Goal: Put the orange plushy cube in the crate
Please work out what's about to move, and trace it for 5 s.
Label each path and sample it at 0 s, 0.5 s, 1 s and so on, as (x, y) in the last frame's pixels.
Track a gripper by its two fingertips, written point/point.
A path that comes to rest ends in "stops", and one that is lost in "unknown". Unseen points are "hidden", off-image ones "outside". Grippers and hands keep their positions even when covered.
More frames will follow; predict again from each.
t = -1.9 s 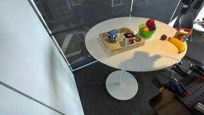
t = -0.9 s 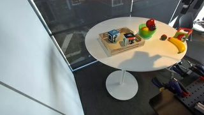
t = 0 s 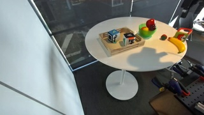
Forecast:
gripper: (197, 14)/(183, 18) (198, 19)/(184, 22) (200, 18)/(188, 22) (199, 18)/(188, 22) (199, 19)/(187, 23) (197, 20)/(186, 23) (195, 20)/(184, 23) (191, 23)/(182, 27) (189, 26)/(182, 31) (188, 28)/(182, 33) (184, 30)/(179, 34)

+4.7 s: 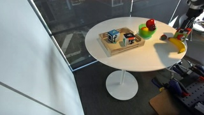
orange plush cube: (183, 35) (181, 34) (182, 33) (183, 26) (177, 17) (169, 12) (168, 12) (167, 12) (161, 9) (148, 12) (142, 15)
gripper: (187, 28)/(181, 33) (183, 32)/(179, 35) (184, 31)/(180, 34) (185, 24)/(181, 26) (179, 15)/(176, 17) (171, 9)/(167, 11) (171, 10)/(167, 12) (170, 10)/(167, 12) (163, 6)/(160, 8) (148, 10)/(146, 12) (139, 15)/(136, 18)

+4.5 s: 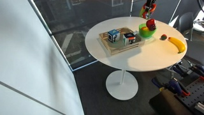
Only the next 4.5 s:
orange plush cube: (148, 11) (142, 15) (137, 18) (132, 24) (124, 31) stops
gripper: (149, 9)/(146, 12) (139, 15)/(136, 17) (135, 17)/(133, 20) (135, 17)/(131, 21) (138, 14)/(132, 20) (144, 14)/(138, 20) (150, 12)/(144, 17) (157, 7)/(150, 12) outside/(158, 3) outside

